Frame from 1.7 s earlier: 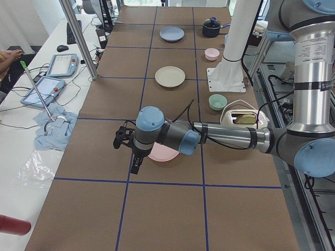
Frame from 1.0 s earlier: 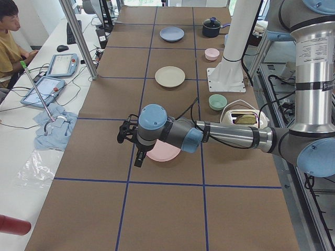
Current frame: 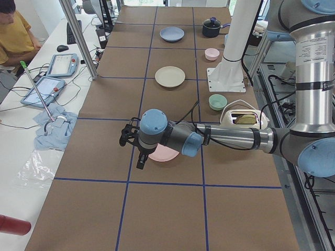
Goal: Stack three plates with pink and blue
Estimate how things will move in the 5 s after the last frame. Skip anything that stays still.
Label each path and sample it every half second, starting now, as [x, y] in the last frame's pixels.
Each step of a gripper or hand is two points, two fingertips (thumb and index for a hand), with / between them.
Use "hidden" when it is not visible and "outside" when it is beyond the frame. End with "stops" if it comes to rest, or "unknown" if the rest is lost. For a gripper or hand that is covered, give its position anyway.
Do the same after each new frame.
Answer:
pink plate: [162, 144] [162, 144] [162, 144] [162, 144] [162, 144] [162, 144] [162, 144] [162, 144] [161, 139] [155, 123] [150, 97]
hand on the left: [37, 49]/[40, 50] [36, 53]/[40, 54] outside outside outside outside [34, 56]/[38, 56] outside outside [36, 45]/[41, 45] [36, 47]/[40, 46]
robot's left gripper: [141, 165]/[147, 147] [140, 163]/[147, 146] [139, 162]/[146, 145] [143, 159]/[149, 144] [152, 159]/[157, 145] [156, 160]/[161, 147] [156, 163]/[160, 151] [156, 164]/[160, 155] [158, 158]/[159, 157] [149, 138]/[149, 137] [143, 111]/[143, 111]
robot's right gripper: [164, 5]/[165, 2] [164, 3]/outside [163, 7]/[164, 3] [164, 13]/[164, 9] [164, 14]/[164, 10] [164, 14]/[165, 10] [164, 14]/[165, 10] [164, 14]/[164, 10] [164, 14]/[164, 10] [165, 15]/[165, 11] [164, 18]/[164, 14]

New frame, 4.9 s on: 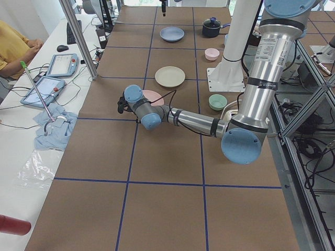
pink plate: [148, 101] [155, 85] [162, 69] [166, 70] [170, 70] [171, 72] [171, 74] stops
hand on the left: [36, 47]/[40, 46] [36, 48]/[40, 47] [36, 49]/[40, 48] [27, 42]/[31, 43] [18, 36]/[23, 37] [11, 31]/[15, 33] [4, 27]/[9, 29] [6, 20]/[2, 17] stops
robot's left gripper: [143, 118]/[143, 117] [149, 96]/[149, 95] [161, 84]/[161, 83] [167, 81]/[167, 81] [170, 82]/[170, 81] [171, 82]/[171, 81] [170, 83]/[170, 82] [169, 83]/[169, 78] [169, 82]/[169, 73] stops
robot's right gripper: [164, 16]/[165, 12] [166, 21]/[166, 18] [167, 22]/[167, 19] [168, 23]/[168, 20] [168, 24]/[168, 21] [169, 24]/[168, 21] [169, 25]/[169, 22] [170, 26]/[169, 23] [171, 28]/[170, 25] [170, 30]/[170, 26] [170, 31]/[169, 29]

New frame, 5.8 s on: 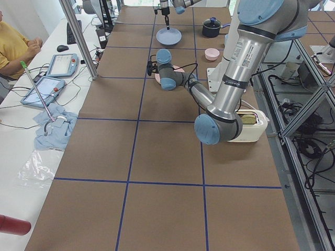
blue plate: [169, 36] [162, 44] [162, 53] [166, 61] [169, 68] [169, 69] [170, 70] [170, 71] [170, 74] stops
robot's left gripper: [164, 83]/[165, 73] [158, 94]/[160, 85] [153, 105]/[156, 96] [152, 106]/[156, 97] [152, 106]/[155, 96] [152, 106]/[155, 96] [152, 106]/[156, 96] [152, 107]/[155, 97] [152, 108]/[155, 98] [149, 115]/[153, 106] [137, 132]/[144, 123]
robot's right gripper: [168, 30]/[168, 30] [164, 35]/[165, 35] [165, 52]/[166, 52] [171, 59]/[172, 59] [174, 61]/[174, 61] [174, 62]/[174, 62] [174, 63]/[174, 63] [174, 64]/[175, 64] [171, 62]/[174, 60] [163, 49]/[167, 47] [162, 35]/[163, 32]

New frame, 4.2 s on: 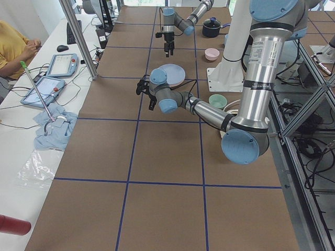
robot's left gripper: [152, 108]/[155, 99] [145, 121]/[151, 111] [134, 136]/[141, 127] [128, 148]/[138, 134] [125, 160]/[136, 146] [128, 164]/[139, 150] [130, 165]/[140, 150] [127, 168]/[136, 151] [129, 167]/[137, 150] [140, 164]/[147, 147] [145, 167]/[151, 149]
robot's right gripper: [168, 58]/[172, 56] [162, 45]/[165, 42] [161, 30]/[162, 27] [161, 17]/[161, 13] [160, 11]/[160, 7] [160, 9]/[160, 5] [161, 9]/[161, 5] stops

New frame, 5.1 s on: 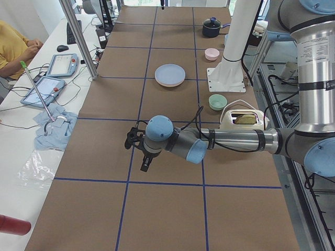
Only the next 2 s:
robot's left gripper: [145, 166]/[152, 149] [144, 166]/[151, 148] [142, 166]/[149, 149] [138, 169]/[145, 152] [137, 168]/[145, 151]

